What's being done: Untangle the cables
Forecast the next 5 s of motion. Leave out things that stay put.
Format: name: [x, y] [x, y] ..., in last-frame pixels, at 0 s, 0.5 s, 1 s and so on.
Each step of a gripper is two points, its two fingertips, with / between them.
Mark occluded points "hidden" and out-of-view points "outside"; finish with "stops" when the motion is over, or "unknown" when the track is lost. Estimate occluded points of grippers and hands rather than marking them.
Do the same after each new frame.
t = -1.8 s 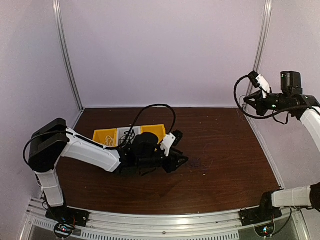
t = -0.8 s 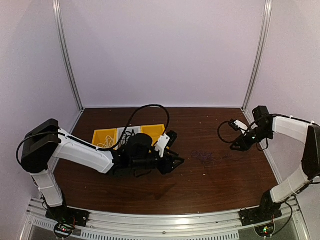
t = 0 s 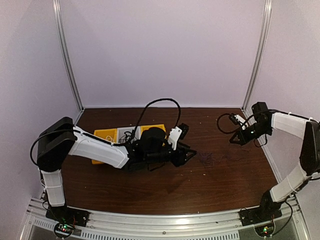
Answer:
long thin purple cable: [224, 157] [224, 157] [224, 150] [225, 132] [230, 84] [222, 95] [217, 118] [212, 144] [208, 148] stops
short thin purple cable: [203, 157] [203, 157] [204, 158] [205, 160] [203, 164] [195, 171] [190, 175] stops
robot's left gripper: [190, 149]/[196, 153] [205, 144]/[212, 149] [206, 149]/[213, 153] [209, 156]/[212, 157] [204, 162]/[206, 163] [194, 169]/[199, 175] [186, 152]/[194, 161] [190, 127]/[200, 136] [202, 123]/[210, 131] [214, 120]/[215, 122] [217, 116]/[217, 116]
robot's right gripper: [230, 141]/[230, 141] [232, 140]/[236, 138] [230, 152]/[232, 152] [234, 112]/[234, 112] [245, 57]/[245, 57] [243, 40]/[243, 40] [229, 100]/[229, 100] [220, 124]/[220, 124] stops

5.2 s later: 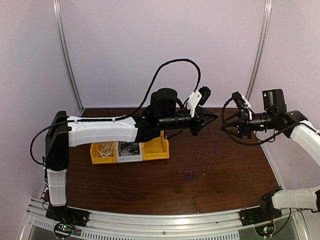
long thin purple cable: [211, 146] [214, 106] [169, 82] [160, 115] [154, 121] [154, 117] [155, 113] [152, 122] [153, 138] [156, 142] [156, 143]
robot's left gripper: [216, 117]/[216, 117] [209, 68]/[209, 68] [168, 43]/[168, 43] [156, 84]/[156, 84] [146, 89]/[146, 89] [145, 74]/[145, 74] [148, 81]/[148, 81] [146, 91]/[146, 91] [152, 115]/[152, 115] [154, 133]/[154, 133] [158, 137]/[158, 137]
robot's right gripper: [221, 128]/[222, 122] [232, 120]/[235, 113] [226, 137]/[229, 131] [226, 139]/[229, 132] stops

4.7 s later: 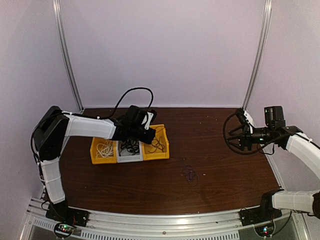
short thin purple cable: [190, 175] [190, 175] [190, 175] [190, 175] [190, 175] [190, 175] [190, 175] [190, 175] [190, 175] [190, 166] [191, 156]
robot's left gripper: [154, 136]/[154, 136] [160, 139]/[160, 139] [159, 144]/[159, 144] [159, 142]/[162, 143] [157, 118]/[168, 122] [152, 130]/[161, 135] [153, 140]/[160, 145] [148, 138]/[157, 142] [146, 136]/[154, 140] [148, 137]/[156, 141] [167, 148]/[173, 154]
robot's right gripper: [226, 141]/[229, 133] [226, 141]/[229, 133] [226, 141]/[229, 133] [225, 143]/[228, 136] [227, 140]/[230, 132] [224, 142]/[227, 135] [210, 168]/[210, 162] [205, 184]/[205, 179] [197, 180]/[197, 176] [197, 175]/[197, 175] [199, 151]/[199, 151]

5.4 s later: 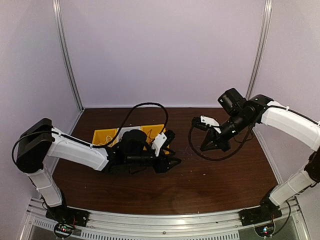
short thin purple cable: [191, 153] [192, 150] [196, 134] [164, 150] [190, 114] [180, 173] [178, 176] [178, 176] [177, 176] [177, 173] [179, 154]
robot's left gripper: [175, 154]/[181, 161] [181, 150]/[182, 152] [169, 161]/[169, 161] [161, 146]/[161, 146] [167, 120]/[167, 120] [159, 174]/[159, 174] [157, 175]/[157, 175] [156, 176]/[156, 176] [155, 176]/[155, 176] [155, 176]/[155, 176] [148, 176]/[148, 176]
robot's right gripper: [201, 150]/[201, 150] [201, 149]/[201, 149] [215, 120]/[215, 120] [217, 122]/[219, 118] [215, 137]/[216, 131] [209, 156]/[209, 152] [194, 177]/[194, 174] [190, 180]/[189, 174] [187, 178]/[186, 174] [185, 178]/[185, 178] [212, 138]/[212, 138]

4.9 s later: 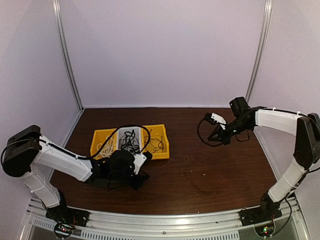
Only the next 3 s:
short thin purple cable: [178, 155] [179, 149] [164, 127] [156, 138] [153, 140] [154, 142] [155, 144]
robot's left gripper: [149, 177]/[149, 177] [142, 166]/[142, 166] [139, 132]/[139, 132] [148, 129]/[148, 129] [141, 127]/[141, 127] [149, 137]/[149, 137] [150, 135]/[157, 135]
robot's right gripper: [208, 140]/[208, 140] [217, 134]/[217, 134] [190, 125]/[190, 125] [163, 135]/[163, 135] [153, 133]/[153, 133] [163, 144]/[166, 140] [199, 128]/[202, 123]

